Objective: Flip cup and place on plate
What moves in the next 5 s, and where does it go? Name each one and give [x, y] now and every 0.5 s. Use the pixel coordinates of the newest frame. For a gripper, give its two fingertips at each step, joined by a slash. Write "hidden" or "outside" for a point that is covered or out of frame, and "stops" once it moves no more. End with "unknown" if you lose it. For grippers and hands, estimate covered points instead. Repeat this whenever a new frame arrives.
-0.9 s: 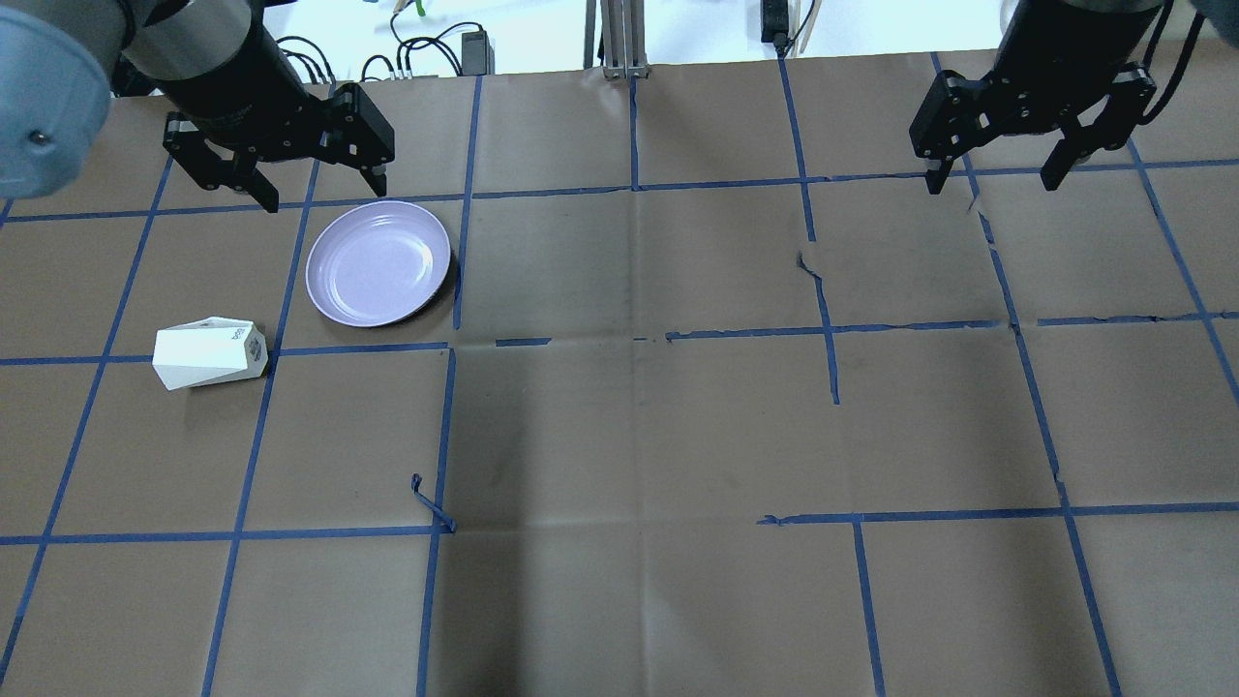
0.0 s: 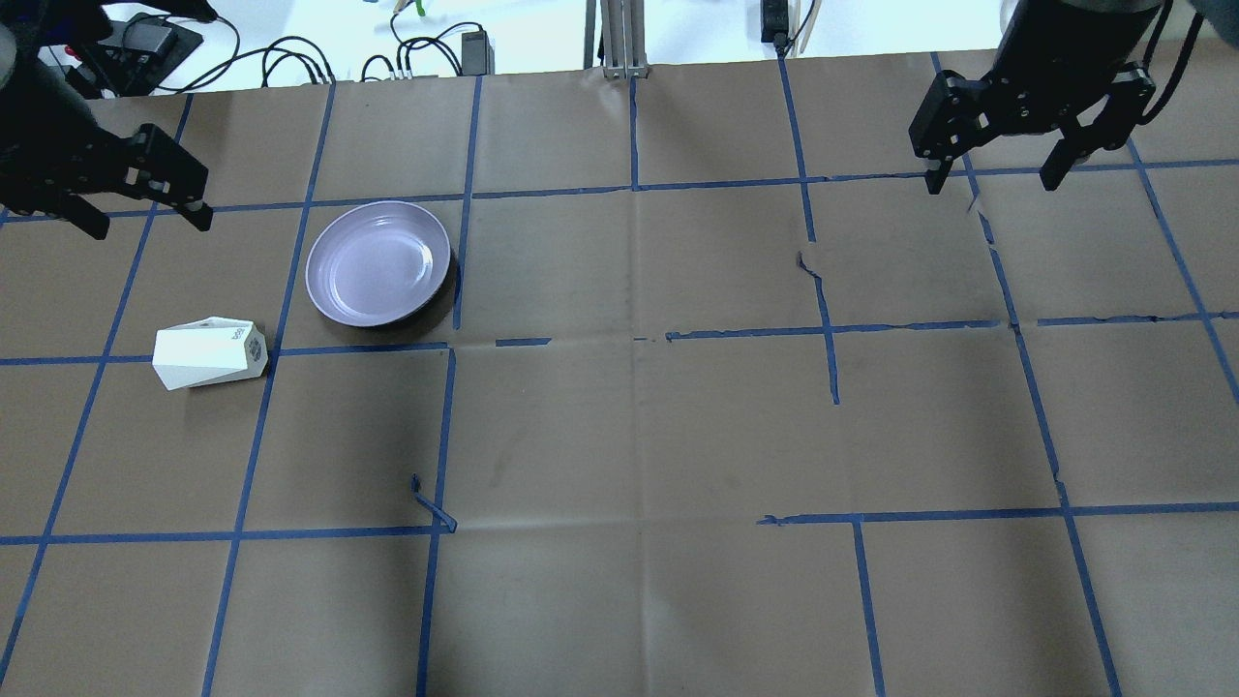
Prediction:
white faceted cup: [209, 354] [209, 354] [209, 354] [209, 354] [209, 354] [211, 353] [214, 349] [205, 333] [213, 278] [269, 234] [331, 215]
robot's left gripper: [112, 230]/[208, 222] [0, 272]/[81, 264] outside/[11, 311] [20, 346]/[47, 330] [97, 357]/[110, 338] [156, 346]/[163, 328] [191, 335]/[194, 324] [175, 306]/[176, 305] [184, 251]/[186, 250] [279, 203]/[282, 203] [361, 199]/[364, 201]

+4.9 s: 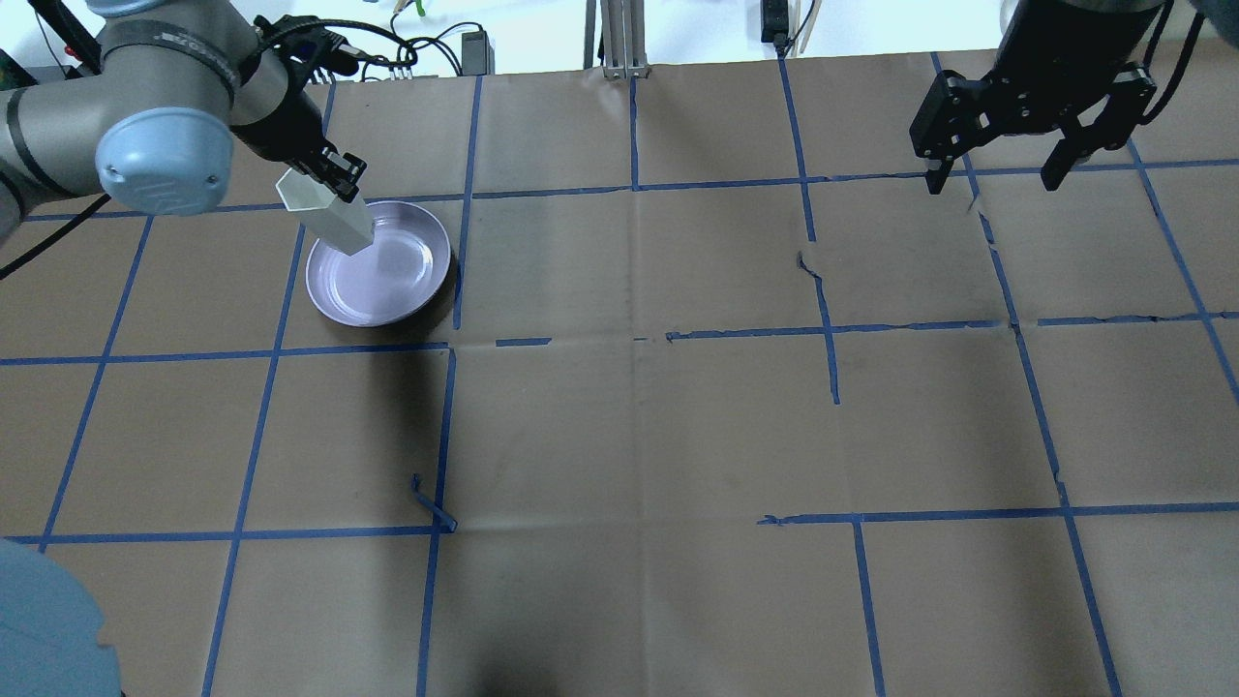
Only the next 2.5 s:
white faceted cup: [325, 211] [347, 228] [362, 249] [370, 260] stops
robot's left gripper: [346, 194]/[349, 195] [381, 221]/[383, 223] [388, 243]/[391, 245] [376, 239]/[404, 255] [338, 206]/[401, 234] [321, 165]/[403, 174]

